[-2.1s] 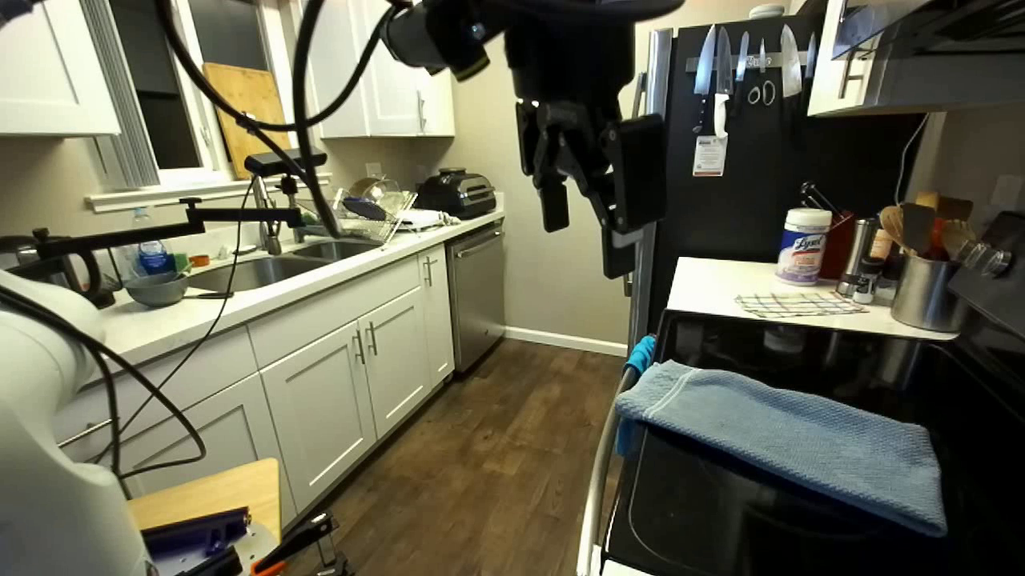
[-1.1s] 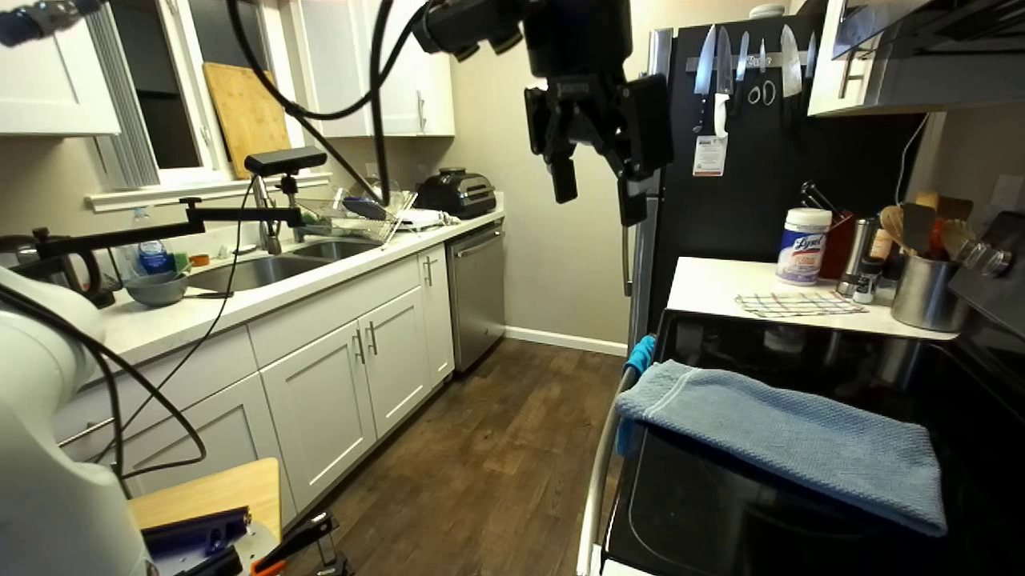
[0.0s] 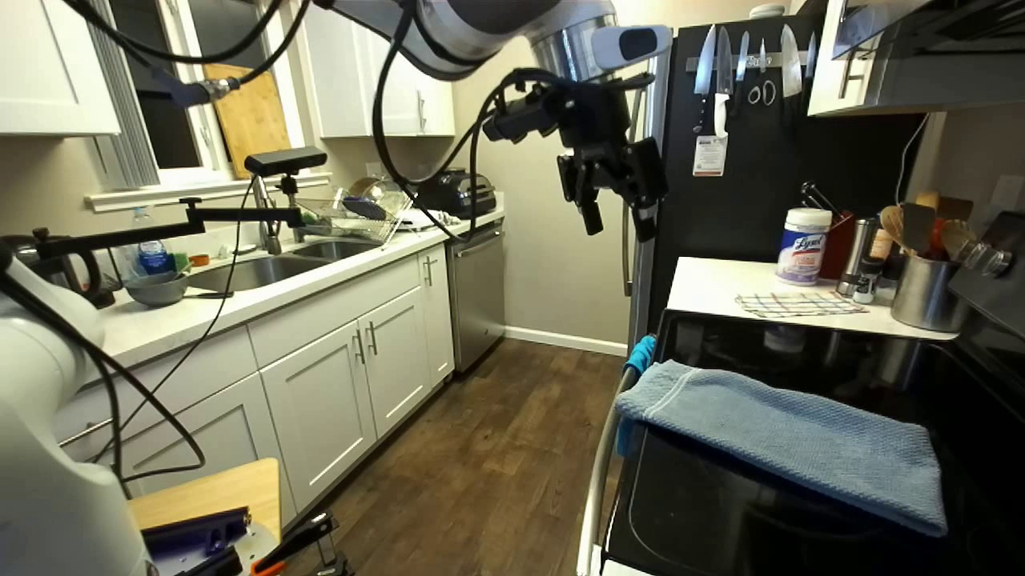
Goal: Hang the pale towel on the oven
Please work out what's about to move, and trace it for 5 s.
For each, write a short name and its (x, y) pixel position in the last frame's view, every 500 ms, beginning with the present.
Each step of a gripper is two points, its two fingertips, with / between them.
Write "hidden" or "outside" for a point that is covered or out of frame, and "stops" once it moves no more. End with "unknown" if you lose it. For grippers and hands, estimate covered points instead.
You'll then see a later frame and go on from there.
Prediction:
gripper: (645, 241)/(598, 235) (632, 290)/(590, 283) (640, 319)/(598, 313) (653, 346)/(609, 343) (652, 353)/(608, 349) (650, 354)/(606, 350) (623, 346)/(585, 346) (618, 343)/(589, 355) (624, 347)/(597, 364) (635, 332)/(611, 357) (635, 329)/(612, 355)

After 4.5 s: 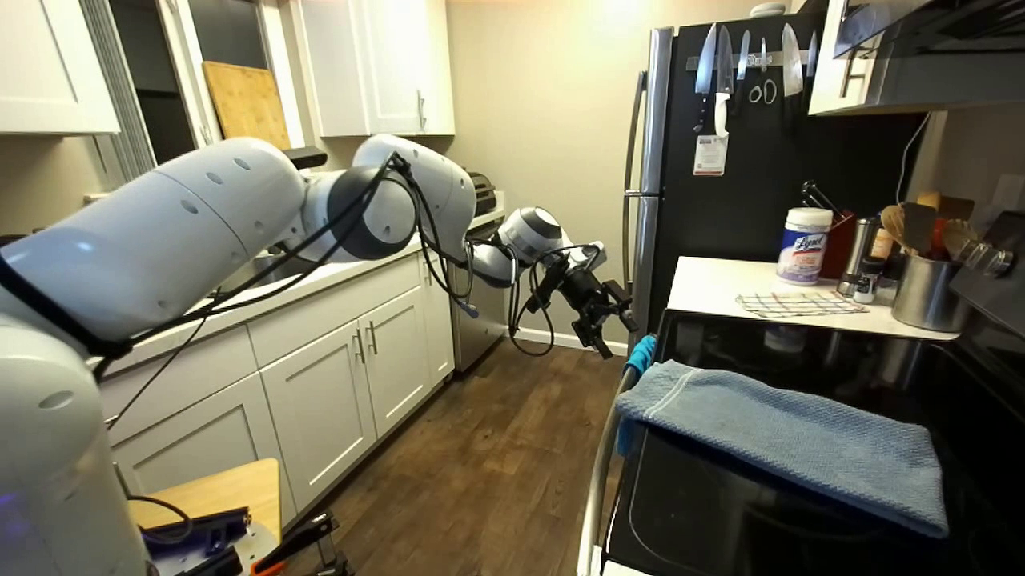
gripper: (635, 331)/(612, 356) (635, 329)/(612, 355) (640, 333)/(618, 359) (652, 338)/(631, 365) (655, 352)/(634, 380) (655, 358)/(636, 390) (660, 361)/(641, 396) (660, 361)/(641, 396) (667, 341)/(649, 379) (670, 338)/(653, 375) (669, 352)/(660, 371)

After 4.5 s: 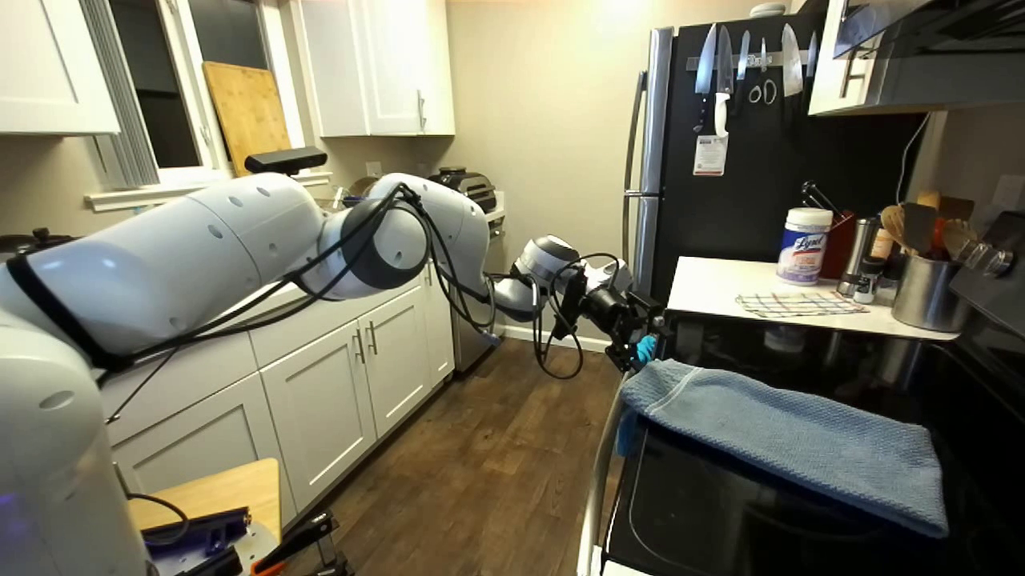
pale blue towel: (796, 437) (798, 436) (799, 436) (801, 435) (806, 429) (810, 417) (799, 408) (784, 382) (758, 331) (732, 279) (727, 250)
gripper: (670, 337)/(652, 375) (670, 351)/(660, 371) (668, 357)/(667, 359) (669, 350)/(668, 351) (693, 312)/(692, 314) (720, 253)/(720, 255) (714, 222)/(714, 225) (718, 185)/(719, 188) (702, 102)/(703, 105) (694, 47)/(695, 50) (702, 12)/(703, 15)

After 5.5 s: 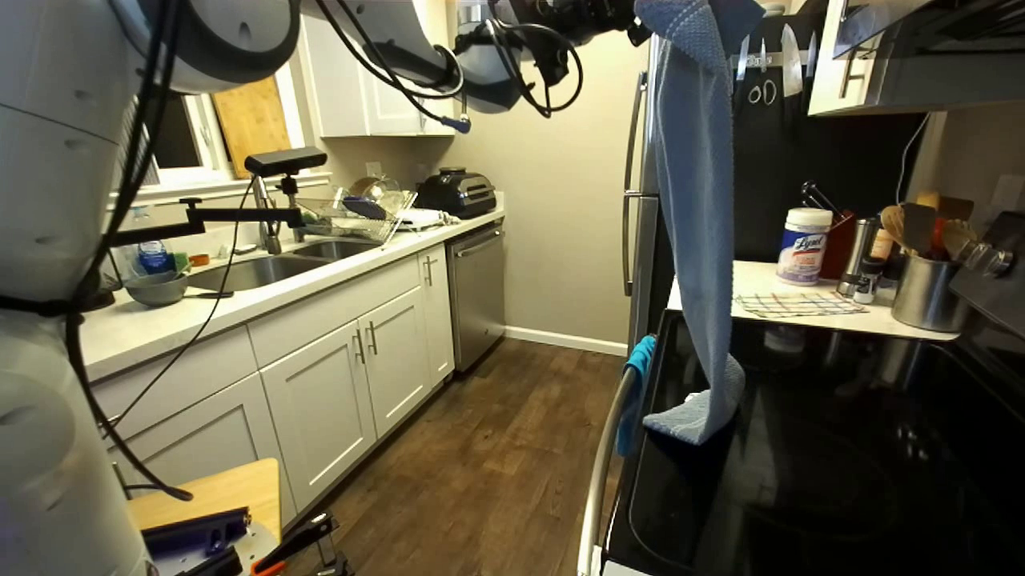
pale blue towel: (702, 200) (667, 200) (633, 200) (629, 205) (644, 214) (658, 225) (665, 245) (671, 265) (672, 282) (671, 299) (672, 310)
gripper: outside outside outside outside outside outside (684, 22)/(684, 26) (681, 43)/(681, 47) (692, 47)/(693, 50) (688, 88)/(688, 91) (684, 169)/(684, 172)

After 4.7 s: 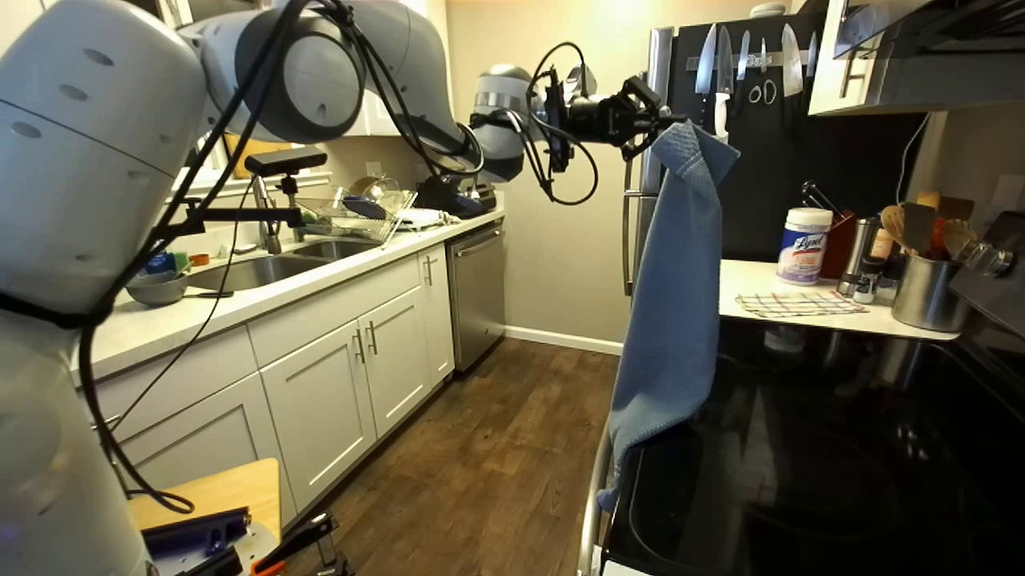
pale blue towel: (671, 304) (672, 313) (674, 321) (682, 291) (679, 249) (673, 243) (672, 267) (670, 291) (663, 314) (656, 336) (649, 358)
gripper: (685, 119)/(685, 122) (685, 184)/(685, 187) (692, 190)/(692, 192) (708, 113)/(708, 115) (692, 30)/(692, 33) (691, 29)/(691, 32) (703, 57)/(703, 60) (697, 96)/(697, 99) (689, 169)/(688, 171) (681, 213)/(680, 215) (666, 243)/(666, 245)

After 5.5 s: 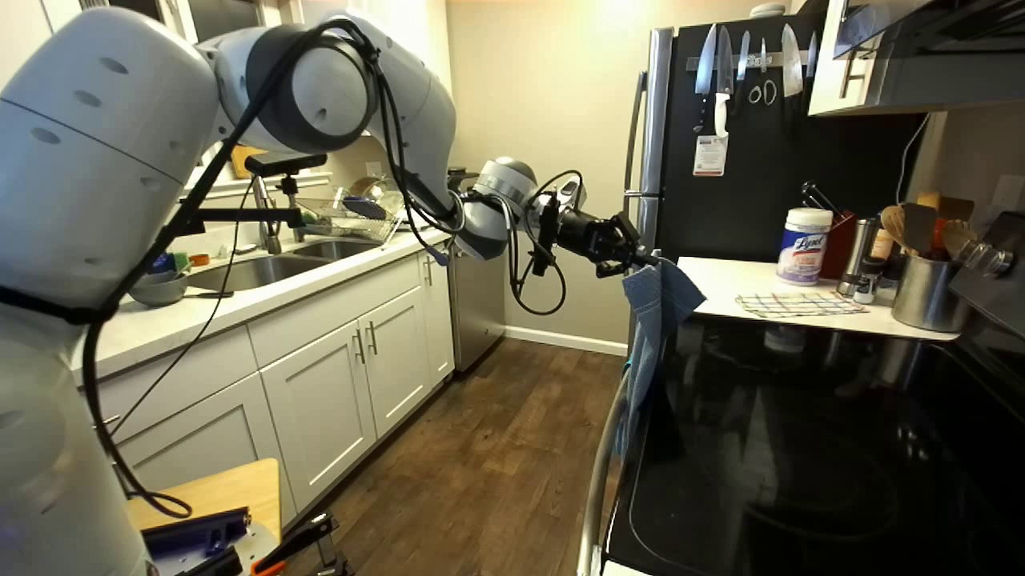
pale blue towel: (645, 366) (645, 350) (631, 359) (616, 370) (606, 379) (607, 382) (607, 383) (608, 391) (607, 402) (604, 413) (605, 422)
gripper: (657, 262)/(656, 264) (645, 234)/(644, 236) (592, 214)/(592, 216) (554, 232)/(553, 234) (547, 264)/(547, 266) (549, 269)/(549, 270) (562, 270)/(562, 271) (551, 286)/(551, 288) (522, 352)/(522, 353) (525, 378)/(524, 380) (535, 400)/(534, 401)

